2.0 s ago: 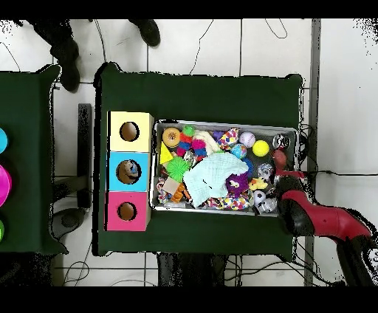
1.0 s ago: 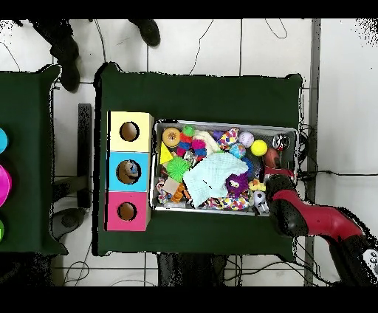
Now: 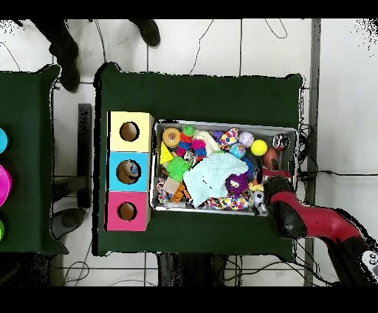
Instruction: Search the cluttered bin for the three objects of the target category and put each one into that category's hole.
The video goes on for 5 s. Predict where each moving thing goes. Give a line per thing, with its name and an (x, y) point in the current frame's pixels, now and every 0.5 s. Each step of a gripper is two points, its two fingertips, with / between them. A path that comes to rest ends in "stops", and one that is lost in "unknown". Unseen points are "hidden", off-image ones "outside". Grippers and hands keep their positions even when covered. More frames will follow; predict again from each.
blue globe ball: (237, 151) (238, 151) (239, 152) (241, 154) (244, 155) stops
gripper: (263, 159)/(274, 160) (258, 162)/(269, 163) (246, 168)/(256, 169) (249, 171)/(259, 171) (261, 168)/(272, 169) (268, 169)/(280, 170) (260, 173)/(271, 174) (259, 171)/(270, 172) (264, 168)/(268, 169) (266, 168)/(270, 168) (273, 173)/(273, 173)

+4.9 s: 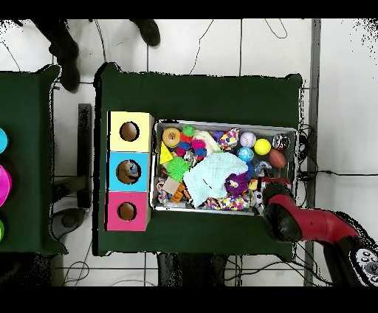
gripper: (271, 169)/(271, 169) (276, 178)/(276, 178) (274, 176)/(277, 177) (272, 176)/(284, 177) (265, 178)/(277, 180) (253, 182)/(264, 182) (256, 177)/(267, 178) (267, 178)/(278, 179) (269, 176)/(280, 177) (256, 173)/(266, 174) (254, 169)/(265, 170)

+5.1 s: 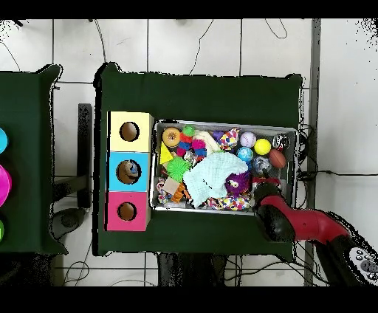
small brown football: (278, 158) (278, 158) (278, 158) (278, 158) (278, 158) (278, 159) (278, 164) stops
gripper: (255, 169)/(266, 169) (259, 166)/(270, 167) (260, 166)/(271, 167) (258, 161)/(269, 161) (263, 151)/(275, 152) (263, 150)/(274, 150) (261, 156)/(272, 157) (256, 165)/(267, 166) (255, 168)/(265, 169) (256, 168)/(267, 168) (259, 165)/(268, 165)

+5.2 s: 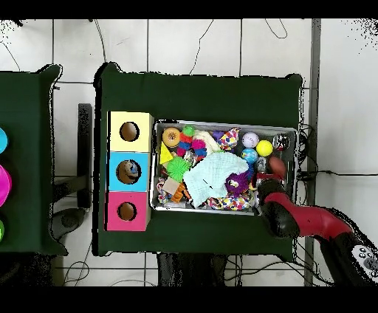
shiny plastic-wrapped ball: (262, 165) (262, 165) (264, 162) (270, 166) (274, 169) (271, 171) (262, 171) (248, 175) (242, 176) (270, 158) (271, 158)
yellow ball: (264, 148) (264, 148) (265, 143) stops
blue globe ball: (249, 155) (248, 155) (247, 155) (254, 155) (258, 155) (255, 156) stops
gripper: (260, 164)/(268, 165) (260, 164)/(268, 164) (262, 163)/(271, 163) (271, 166)/(280, 166) (276, 170)/(285, 171) (272, 171)/(282, 172) (262, 170)/(271, 171) (248, 167)/(256, 168) (234, 162)/(234, 162) (217, 167)/(217, 167) (231, 174)/(231, 174)

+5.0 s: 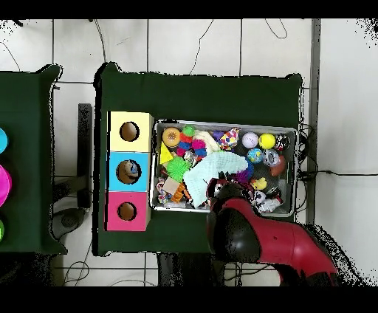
shiny plastic-wrapped ball: (271, 158) (271, 158) (271, 158) (271, 158) (271, 158) (270, 157) (270, 157) (269, 157) (271, 157) (273, 159) (278, 166)
blue globe ball: (255, 155) (255, 155) (255, 155) (255, 155) (255, 155) (255, 155) (255, 155) (255, 155) (256, 155) (258, 155) (262, 158)
gripper: (232, 174)/(232, 174) (238, 177)/(251, 180) (248, 176)/(261, 178) (260, 164)/(273, 166) (266, 155)/(279, 156) (268, 149)/(281, 150) (267, 148)/(279, 149) (267, 150)/(278, 150) (266, 152)/(278, 153) (273, 151)/(284, 151) (278, 156)/(290, 156)

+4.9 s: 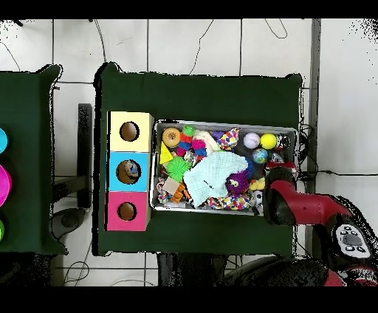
shiny plastic-wrapped ball: (276, 161) (277, 171) (273, 171) (270, 170) (265, 168) (263, 172) (264, 181) (268, 181) (268, 174) (262, 163) hidden
blue globe ball: (260, 156) (262, 160) (258, 158) (255, 156) (251, 156) (251, 155) (258, 154) stops
gripper: (276, 154)/(287, 153) (278, 161)/(289, 161) (271, 166)/(282, 167) (267, 165)/(278, 166) (263, 162)/(268, 163) (260, 164)/(265, 164) (267, 176)/(269, 176) (270, 173)/(273, 174) (271, 163)/(274, 163) (265, 153)/(267, 153) (239, 150)/(242, 150)

